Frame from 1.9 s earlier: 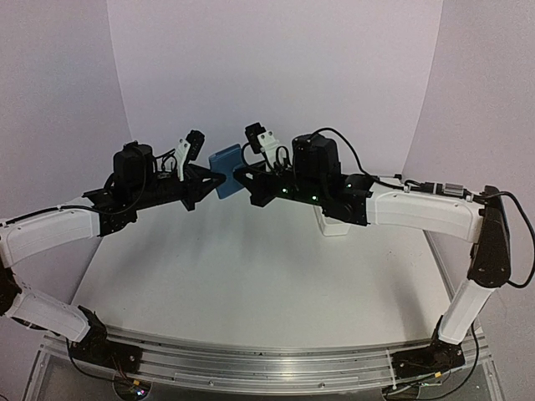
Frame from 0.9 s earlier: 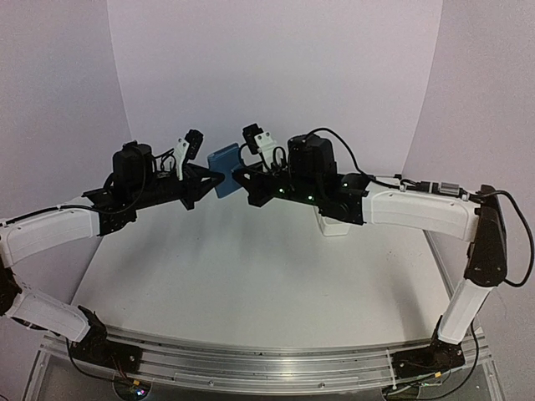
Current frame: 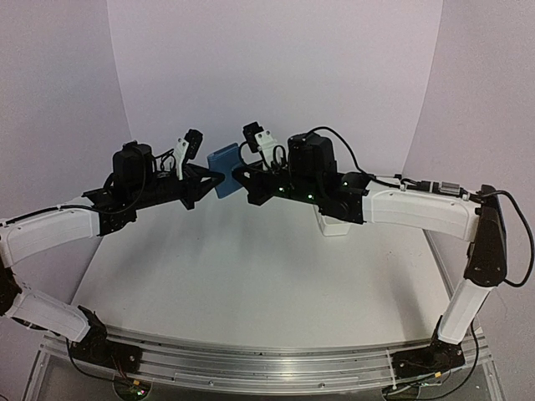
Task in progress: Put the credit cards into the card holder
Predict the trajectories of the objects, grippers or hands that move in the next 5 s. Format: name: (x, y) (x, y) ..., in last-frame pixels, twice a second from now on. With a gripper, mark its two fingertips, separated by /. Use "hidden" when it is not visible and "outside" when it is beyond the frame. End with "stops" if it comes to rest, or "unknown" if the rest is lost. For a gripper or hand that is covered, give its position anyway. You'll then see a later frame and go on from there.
blue card holder: (227, 170) (226, 171) (226, 177) (236, 207) (253, 253) (262, 269) (263, 269) (265, 269) stops
robot's left gripper: (221, 176)/(223, 177) (220, 176)/(221, 177) (222, 183)/(223, 184) (233, 215)/(234, 215) (248, 268)/(249, 267) (255, 271)/(256, 270) (256, 272)/(257, 271) stops
robot's right gripper: (233, 174)/(233, 174) (231, 173)/(231, 173) (231, 176)/(231, 176) (244, 206)/(244, 206) (268, 243)/(268, 243) (266, 245)/(274, 246) (263, 241)/(276, 243) (271, 256)/(284, 256) (270, 262)/(279, 262) (272, 256)/(279, 255) (274, 259)/(276, 259)

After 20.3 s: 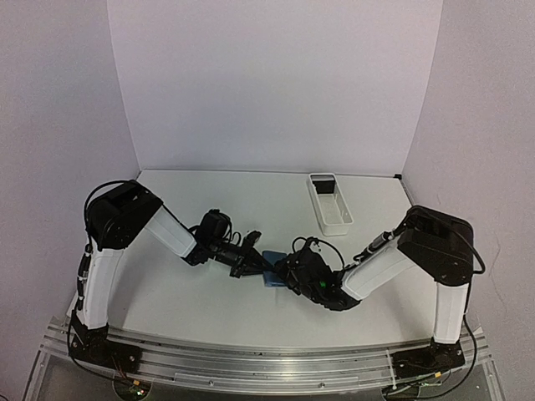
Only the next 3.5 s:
blue card holder: (277, 269) (283, 264) stops
robot's left gripper: (270, 272)/(271, 271) (275, 268)/(276, 267) (274, 269)/(282, 260) (270, 269)/(282, 259) (271, 263)/(284, 255) (263, 267)/(276, 258) (167, 200)/(187, 199) (130, 226)/(159, 226)
robot's right gripper: (276, 266)/(276, 266) (274, 215)/(278, 216) (322, 173)/(329, 175) (342, 176)/(355, 180) (345, 195)/(359, 199) (354, 194)/(370, 199) (406, 198)/(431, 206) (412, 223)/(438, 231)

